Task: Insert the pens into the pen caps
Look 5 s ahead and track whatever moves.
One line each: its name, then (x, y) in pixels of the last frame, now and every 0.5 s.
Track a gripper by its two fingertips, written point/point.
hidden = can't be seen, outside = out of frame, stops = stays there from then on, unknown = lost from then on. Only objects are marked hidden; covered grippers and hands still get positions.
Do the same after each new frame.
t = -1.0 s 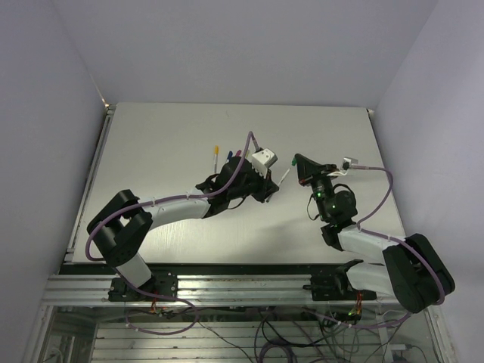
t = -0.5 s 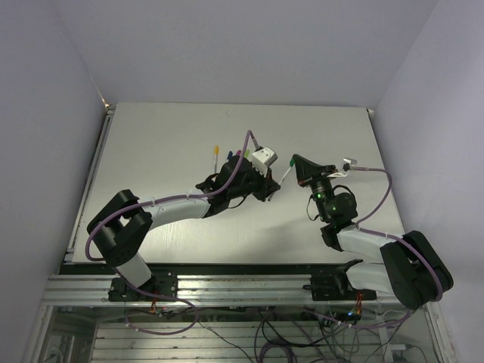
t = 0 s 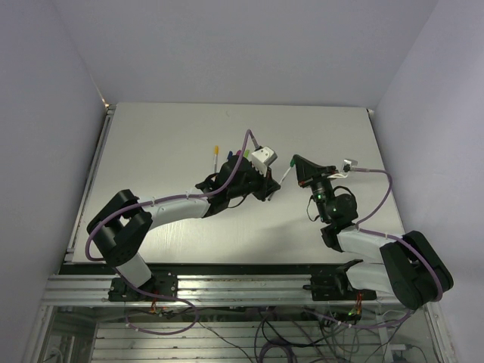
white pen with green end: (280, 183) (281, 183) (282, 183) (283, 182) (283, 182) (282, 182) (279, 181) (277, 181) (274, 180) (269, 176) (264, 172)
dark green pen cap: (293, 162) (294, 161) (294, 160) (295, 161) (294, 162) (292, 163) (286, 163) (281, 164) (278, 162) (274, 159) (271, 155)
robot's left gripper: (279, 184)/(279, 185) (280, 185)/(280, 185) (280, 185)/(281, 186) (281, 184)/(282, 185) (281, 184)/(281, 185) (281, 182)/(282, 183) (280, 178)/(280, 178) (278, 178)/(278, 178) (274, 176)/(275, 176) (267, 167)/(268, 167) (266, 170)/(267, 170)
robot's right gripper: (297, 156)/(297, 156) (298, 154)/(298, 154) (299, 154)/(299, 154) (299, 155)/(299, 155) (299, 155)/(299, 155) (297, 157)/(297, 157) (290, 157)/(290, 157) (284, 157)/(284, 157) (279, 159)/(281, 158) (293, 157)/(305, 158) (300, 171)/(314, 178)

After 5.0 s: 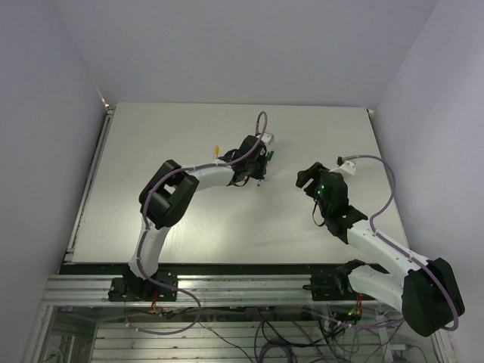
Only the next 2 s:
robot's left gripper: (265, 170)/(266, 170) (263, 167)/(267, 168) (259, 164)/(269, 167) (251, 147)/(262, 150) (187, 137)/(201, 135)
robot's right gripper: (301, 172)/(314, 180) (302, 176)/(316, 184) (302, 177)/(316, 184) (307, 173)/(329, 185) (332, 177)/(355, 194)

